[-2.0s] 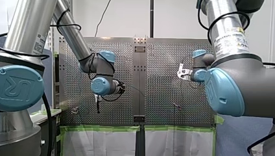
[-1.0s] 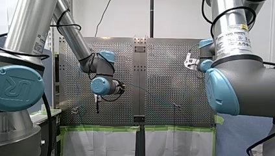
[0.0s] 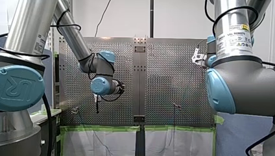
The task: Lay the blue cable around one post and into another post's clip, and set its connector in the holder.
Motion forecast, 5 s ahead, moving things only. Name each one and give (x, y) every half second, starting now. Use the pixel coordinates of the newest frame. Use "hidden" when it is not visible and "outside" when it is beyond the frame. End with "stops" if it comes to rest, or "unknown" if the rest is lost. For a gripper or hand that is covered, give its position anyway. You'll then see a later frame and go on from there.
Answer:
robot's right gripper: (204, 61) (207, 62) (207, 64) (209, 67) (207, 65) (207, 65) (206, 65) stops

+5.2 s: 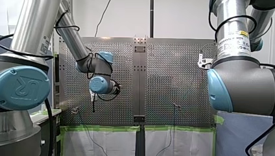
robot's left gripper: (118, 89) (118, 89) (118, 89) (117, 89) (117, 89) (117, 89) (118, 89) (118, 90) (118, 89) (123, 91) (127, 96)
robot's right gripper: (205, 65) (204, 66) (205, 66) (207, 66) (211, 66) (217, 70) (220, 79) (211, 78) (199, 82) (190, 84) (177, 87)

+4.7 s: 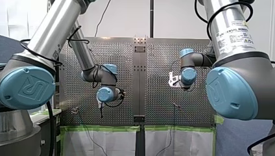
robot's left gripper: (122, 94) (129, 97) (134, 100) (140, 108) (145, 123) (147, 137) (148, 150) outside outside outside outside
robot's right gripper: (185, 86) (171, 86) (164, 84) stops

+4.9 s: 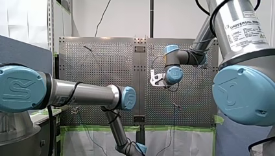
robot's left gripper: outside outside outside outside (172, 148) (170, 145) (174, 140) (173, 137) (174, 135) (172, 135) (158, 123)

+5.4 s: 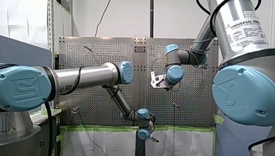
blue cable: (129, 133) (128, 131) (127, 128) (127, 126) (126, 122) (125, 118) (124, 113) (122, 108) (120, 102) (119, 96) (118, 90)
robot's left gripper: (153, 117) (148, 110) (143, 108) (135, 112) (132, 107) (128, 100) (125, 94) (120, 87) (115, 77) (113, 68) (109, 64)
robot's right gripper: (166, 85) (166, 85) (166, 84) (166, 85) (166, 85) (166, 84) (166, 83) (167, 83) (169, 83) (172, 82) (174, 81)

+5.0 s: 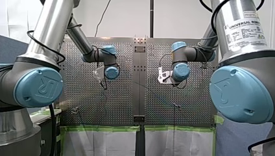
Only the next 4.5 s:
blue cable: (118, 90) (117, 86) (116, 82) (115, 78) (114, 74) (112, 73) (111, 73) (111, 73) (110, 72) (109, 71)
robot's left gripper: (109, 64) (106, 59) (102, 54) (99, 51) (95, 44) (90, 41) (88, 42) (91, 41) (88, 39) (84, 37)

